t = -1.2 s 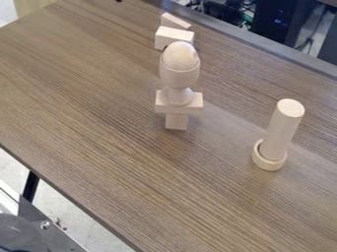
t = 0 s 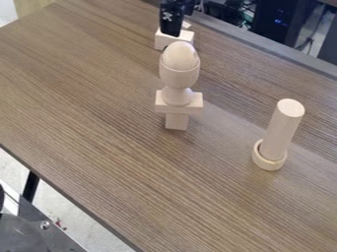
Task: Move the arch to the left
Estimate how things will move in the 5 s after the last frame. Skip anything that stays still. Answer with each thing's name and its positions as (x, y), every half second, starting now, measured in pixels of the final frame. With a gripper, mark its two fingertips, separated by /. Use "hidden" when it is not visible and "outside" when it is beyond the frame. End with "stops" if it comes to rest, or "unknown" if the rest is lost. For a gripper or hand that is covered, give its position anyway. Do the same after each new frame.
black robot gripper: (170, 35)/(187, 14) (182, 35)/(194, 14) (181, 30)/(189, 11) (173, 30)/(180, 11) (169, 32)/(175, 13) (167, 36)/(173, 16) (166, 39)/(172, 19) (165, 42)/(171, 23) (163, 44)/(169, 26) (168, 30)/(173, 12) (167, 38)/(172, 19)

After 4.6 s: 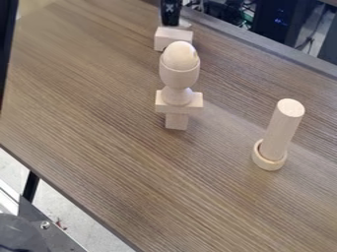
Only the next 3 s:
wooden arch block: (173, 41) (173, 41) (173, 46) (177, 21) (159, 10) (109, 24) (83, 41)
black robot gripper: (170, 25)/(175, 7) (166, 41)/(171, 22) (151, 58)/(157, 39) (153, 33)/(158, 18) (132, 22)/(137, 9) (79, 35)/(86, 21) (53, 52)/(61, 37)

